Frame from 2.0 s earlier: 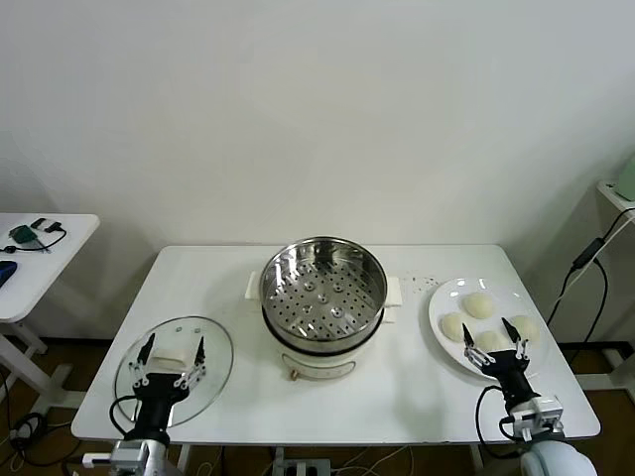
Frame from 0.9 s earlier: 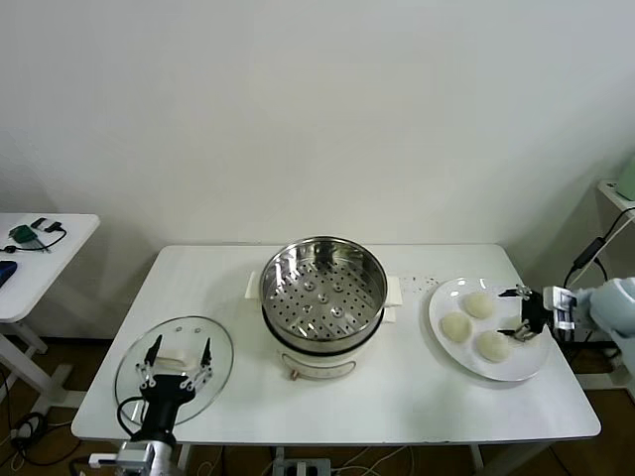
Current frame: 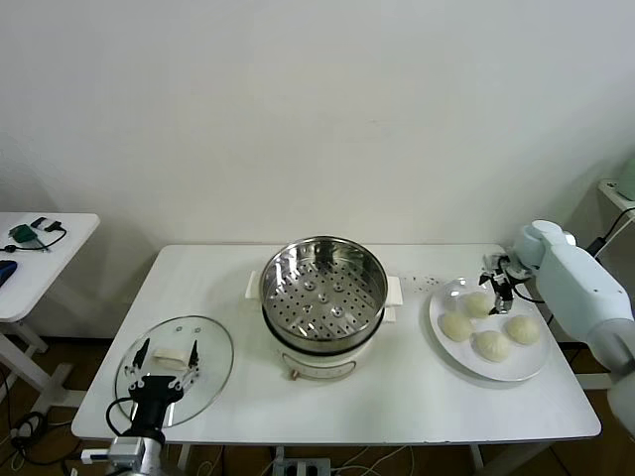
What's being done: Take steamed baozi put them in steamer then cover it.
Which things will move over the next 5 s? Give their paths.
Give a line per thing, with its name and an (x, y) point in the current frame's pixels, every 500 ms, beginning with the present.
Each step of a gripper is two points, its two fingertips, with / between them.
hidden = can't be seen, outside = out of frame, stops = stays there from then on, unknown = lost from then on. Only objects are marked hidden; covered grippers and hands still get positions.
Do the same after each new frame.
white baozi: (478, 304) (477, 304) (475, 299) (463, 255) (402, 225) (347, 241) (325, 262) (323, 269) stops
robot's left gripper: (149, 338)/(195, 340) (148, 340)/(194, 341) (145, 341)/(192, 343) (145, 345)/(192, 347) (148, 351)/(195, 354) (145, 353)/(193, 355) stops
robot's right gripper: (479, 291)/(488, 321) (475, 298)/(483, 322) (477, 286)/(486, 309) (440, 224)/(458, 246) (359, 221)/(387, 234) (317, 254)/(347, 257) (310, 274)/(340, 273) (307, 270)/(342, 269) (347, 234)/(383, 245) (440, 243)/(458, 276) (466, 301)/(473, 334)

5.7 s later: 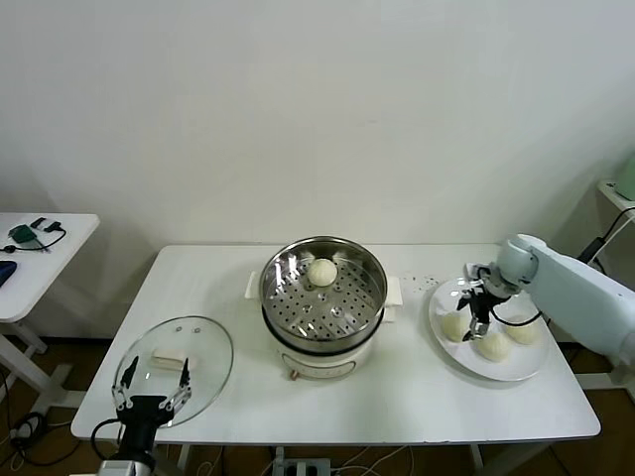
white baozi: (455, 326) (455, 323) (442, 279) (397, 231) (333, 240) (304, 280) (297, 300) stops
robot's right gripper: (459, 315)/(463, 345) (458, 313)/(461, 339) (444, 247)/(446, 274) (372, 208)/(373, 236) (317, 245)/(320, 275) (303, 280)/(307, 310) (299, 286)/(303, 320) (346, 254)/(354, 287) (440, 273)/(450, 308) (485, 320)/(495, 354) (499, 328)/(508, 362)

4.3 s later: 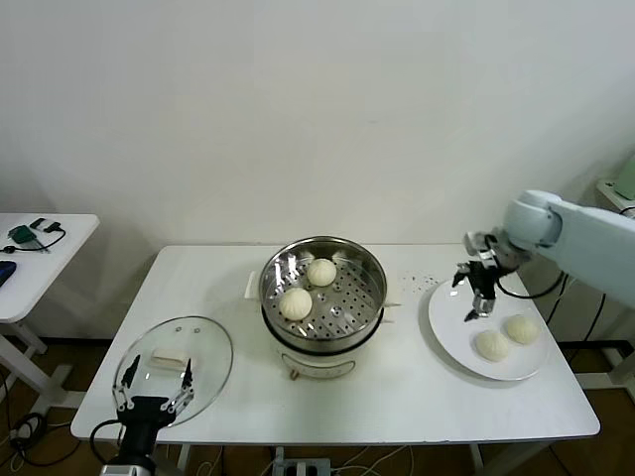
white baozi: (492, 345) (492, 345) (494, 345) (492, 343) (487, 320) (448, 269) (378, 262) (334, 302) (329, 319) stops
robot's left gripper: (140, 354)/(189, 357) (141, 358)/(191, 362) (142, 364)/(191, 367) (143, 366)/(192, 369) (142, 370)/(191, 373) (145, 370)/(194, 373) (141, 371)/(190, 374) (135, 371)/(185, 374) (135, 371)/(184, 374) (135, 371)/(184, 374) (143, 363)/(192, 368)
robot's right gripper: (470, 304)/(480, 339) (497, 327)/(507, 361) (496, 331)/(505, 364) (490, 332)/(499, 361) (485, 308)/(500, 336) (422, 240)/(450, 260) (342, 267)/(376, 273) (315, 313)/(349, 312) (313, 321)/(352, 318) (326, 276)/(364, 284) (424, 241)/(443, 274)

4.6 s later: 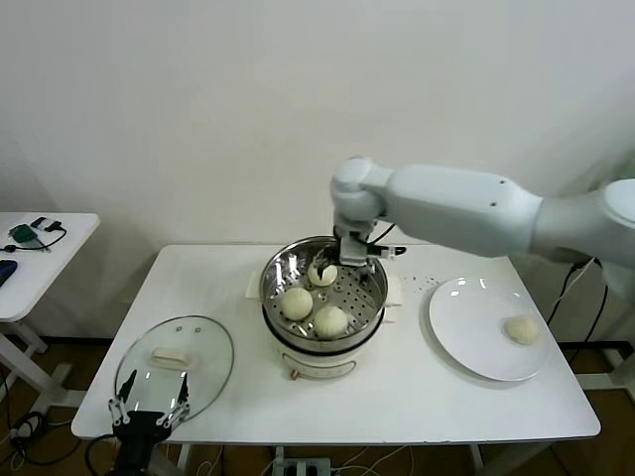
white baozi: (522, 329) (522, 329) (522, 329) (522, 329) (522, 329) (522, 325) (473, 287) (413, 240) (370, 256) (352, 278) (353, 288)
robot's left gripper: (136, 369)/(186, 372) (143, 363)/(192, 367) (142, 364)/(192, 368) (140, 367)/(189, 371) (140, 367)/(190, 370) (141, 365)/(190, 369) (145, 364)/(194, 368) (160, 357)/(209, 363) (162, 352)/(211, 359) (157, 351)/(206, 357) (157, 350)/(206, 356)
robot's right gripper: (337, 260)/(373, 275) (445, 250)/(460, 285) (509, 294)/(519, 328) (525, 315)/(533, 348) (522, 317)/(529, 349) (522, 318)/(528, 343) (488, 261)/(491, 285) (409, 223)/(413, 248) (368, 249)/(373, 275) (356, 271)/(361, 296) (353, 272)/(360, 304)

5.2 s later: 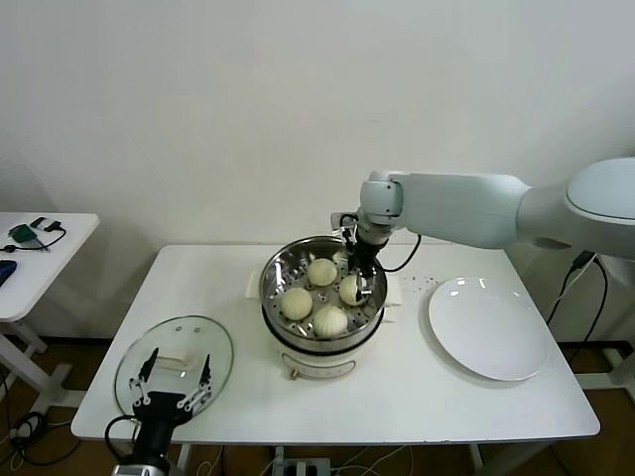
glass lid with white handle: (174, 371) (174, 371) (174, 371) (174, 371) (174, 371) (174, 371) (174, 371) (174, 371) (173, 370) (167, 363) (158, 330)
robot's left gripper: (157, 348)/(207, 354) (156, 341)/(206, 347) (155, 337)/(205, 344) (142, 335)/(192, 346) (151, 337)/(176, 363) (173, 343)/(180, 370) (165, 335)/(170, 360) (165, 321)/(171, 344) (175, 325)/(179, 340) (174, 328)/(175, 331) (155, 295)/(156, 297)
robot's right gripper: (353, 268)/(360, 300) (360, 238)/(364, 272) (377, 207)/(362, 240) (427, 217)/(398, 238) (467, 264)/(433, 275) (486, 298)/(451, 307) (488, 308)/(453, 317) (488, 313)/(453, 323) (485, 315)/(450, 326) (485, 314)/(450, 326) (485, 309)/(450, 321)

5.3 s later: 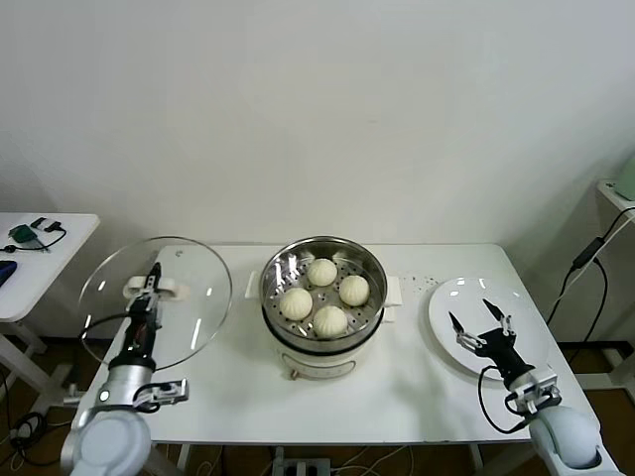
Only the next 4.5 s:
glass lid with white handle: (155, 302) (227, 283) (272, 282) (315, 283) (324, 284) stops
robot's left gripper: (156, 266)/(157, 268) (224, 244)/(225, 247) (297, 239)/(297, 242) (329, 243)/(329, 246) (328, 243)/(328, 246) (325, 249)/(325, 252) (325, 248)/(325, 250) (324, 249)/(324, 252) (321, 242)/(323, 259) (301, 247)/(309, 277)
robot's right gripper: (484, 306)/(449, 318) (484, 305)/(450, 318) (492, 310)/(457, 322) stops

